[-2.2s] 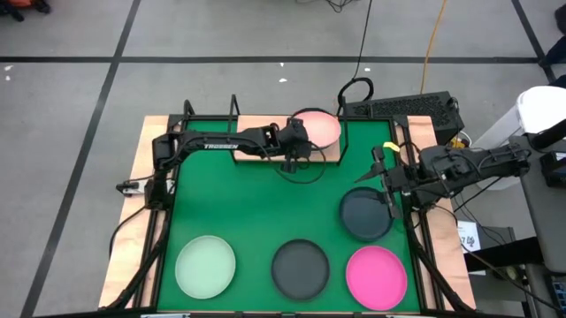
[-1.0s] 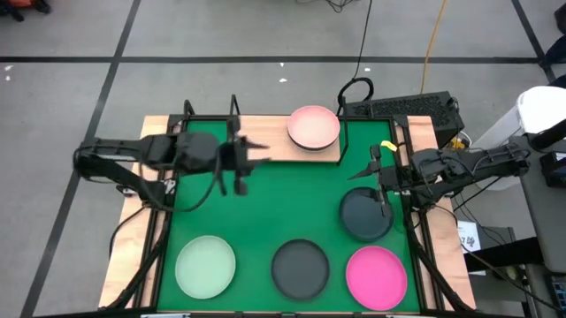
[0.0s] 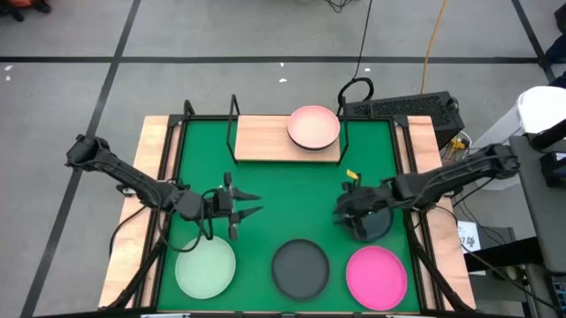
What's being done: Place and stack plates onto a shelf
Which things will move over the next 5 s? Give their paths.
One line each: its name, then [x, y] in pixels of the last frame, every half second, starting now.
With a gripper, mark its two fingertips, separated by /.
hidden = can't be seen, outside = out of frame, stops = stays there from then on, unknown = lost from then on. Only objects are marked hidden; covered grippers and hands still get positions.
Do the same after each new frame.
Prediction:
dark blue plate: [366, 214] [359, 208] [353, 203] [346, 198] [307, 196] [298, 206] [295, 207] [294, 210] [294, 206] [287, 185] [273, 157]
robot's left gripper: [262, 199]/[263, 208] [261, 201]/[262, 210] [261, 201]/[262, 210] [261, 201]/[262, 210] [261, 195]/[262, 204] [261, 195]/[262, 204] [261, 196]/[262, 205] [261, 196]/[262, 205] [261, 196]/[262, 205] [261, 196]/[262, 205] [256, 186]/[259, 195]
robot's right gripper: [333, 223]/[332, 214] [342, 232]/[342, 224] [342, 229]/[342, 222] [342, 225]/[342, 225] [316, 213]/[316, 213] [302, 200]/[302, 200] [326, 225]/[322, 219] [317, 222]/[312, 215] [316, 216]/[315, 216] [307, 210]/[307, 210] [287, 167]/[287, 167]

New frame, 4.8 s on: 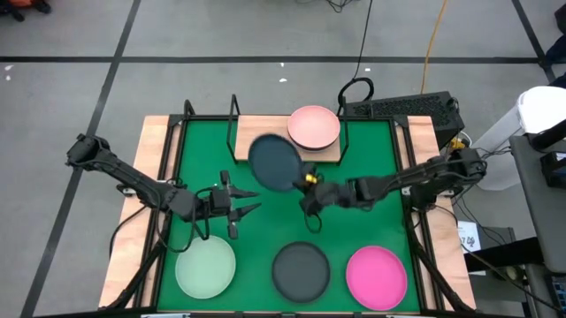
dark blue plate: [276, 163] [268, 148] [260, 134] [258, 137] [258, 131] [259, 130] [260, 132] stops
robot's left gripper: [260, 195]/[262, 204] [237, 155]/[243, 162] [213, 140]/[217, 143] [210, 140]/[213, 143] [212, 141]/[215, 145] [212, 141]/[215, 145] [212, 141]/[215, 145] [215, 145]/[218, 149] [218, 148]/[220, 151] [243, 171]/[244, 175] [253, 214]/[254, 218]
robot's right gripper: [292, 183]/[292, 183] [279, 147]/[279, 147] [273, 151]/[273, 151] [272, 156]/[272, 156] [270, 148]/[270, 148] [272, 147]/[272, 146] [271, 151]/[270, 148] [271, 160]/[270, 156] [317, 196]/[316, 193] [354, 235]/[350, 226] [353, 239]/[348, 229]

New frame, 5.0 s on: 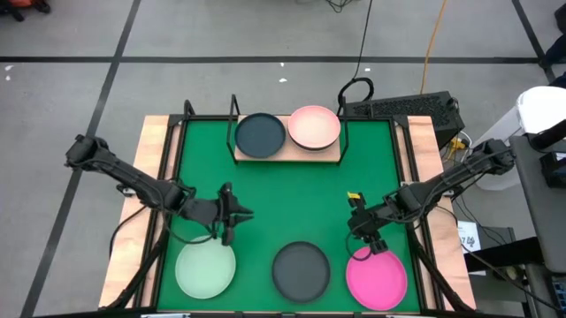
light green plate: [205, 267] [205, 267] [206, 265] [207, 264] [207, 264] [207, 264] [207, 264] [212, 262] [235, 250] [260, 153] [267, 121]
robot's left gripper: [253, 214]/[254, 218] [220, 236]/[221, 240] [219, 239]/[219, 243] [224, 231]/[223, 234] [225, 225]/[224, 230] [226, 228]/[224, 240] [227, 232]/[225, 243] [221, 237]/[220, 242] [238, 219]/[238, 219] [243, 124]/[244, 124] [240, 109]/[242, 110]
robot's right gripper: [353, 239]/[348, 229] [347, 238]/[343, 228] [346, 239]/[342, 229] [342, 235]/[338, 225] stops

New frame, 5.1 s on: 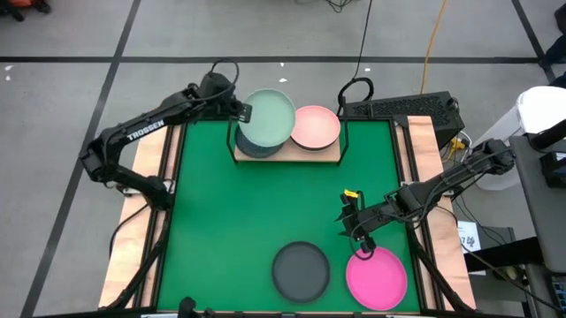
light green plate: [267, 117] [262, 129] [260, 131] stops
hot pink plate: [377, 278] [377, 278] [377, 278] [377, 278] [377, 278] [377, 278] [377, 278] [376, 277] [325, 239] [290, 203] [267, 169]
robot's left gripper: [242, 107]/[244, 108] [241, 114]/[243, 115] [238, 115]/[244, 118] [236, 113]/[244, 117] [234, 109]/[241, 116] [244, 154]/[247, 164] [250, 178]/[252, 189] [258, 189]/[259, 201] [252, 178]/[254, 191] [247, 174]/[249, 186] [244, 188]/[245, 201]
robot's right gripper: [338, 234]/[334, 223] [337, 234]/[333, 223] [337, 234]/[333, 223] [337, 234]/[333, 224] [352, 244]/[347, 234] [365, 252]/[361, 243] [366, 254]/[363, 245] [364, 251]/[364, 250] [325, 219]/[325, 219] [292, 155]/[292, 155] [277, 127]/[277, 127]

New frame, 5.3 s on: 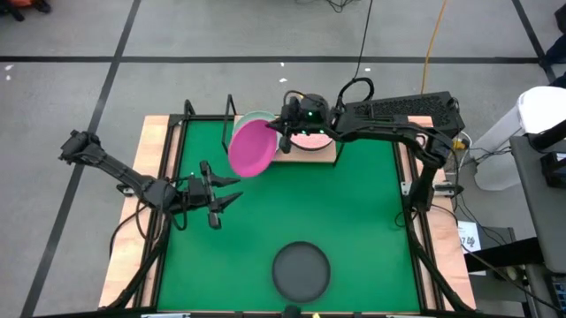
hot pink plate: [253, 148] [258, 127] [259, 136] stops
dark gray plate: [301, 271] [301, 271] [301, 271] [301, 271] [301, 271] [301, 271] [301, 271] [301, 270] [299, 270] [289, 238] [271, 167]
robot's left gripper: [241, 181]/[243, 193] [240, 179]/[242, 191] [240, 179]/[242, 191] [241, 181]/[243, 193] [259, 193]/[262, 204] [269, 222]/[272, 231] [275, 242]/[278, 249] [277, 244]/[280, 252] [278, 249]/[281, 255] [280, 237]/[280, 237] [249, 142]/[250, 142]
robot's right gripper: [267, 123]/[267, 123] [276, 105]/[276, 105] [276, 108]/[278, 105] [274, 118]/[276, 113] [288, 164]/[287, 156] [323, 195]/[322, 187] [330, 196]/[330, 188] [331, 199]/[330, 190] [331, 199]/[330, 190] [331, 200]/[331, 191] [340, 204]/[339, 195]

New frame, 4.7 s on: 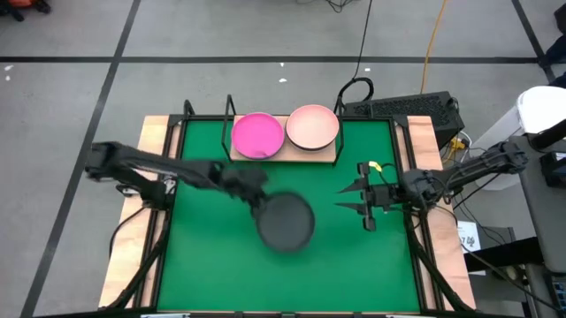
dark gray plate: [285, 222] [262, 131] [258, 131] stops
robot's left gripper: [271, 200]/[271, 201] [240, 122]/[240, 122] [235, 115]/[238, 116] [235, 102]/[239, 105] [221, 117]/[223, 122] [214, 144]/[215, 149] [224, 166]/[224, 168] [226, 177]/[226, 177] stops
robot's right gripper: [338, 203]/[337, 194] [340, 204]/[339, 195] [339, 203]/[338, 194] [340, 203]/[339, 194] [362, 193]/[361, 185] [376, 184]/[376, 177] [373, 185]/[373, 184] [363, 192]/[363, 192] stops

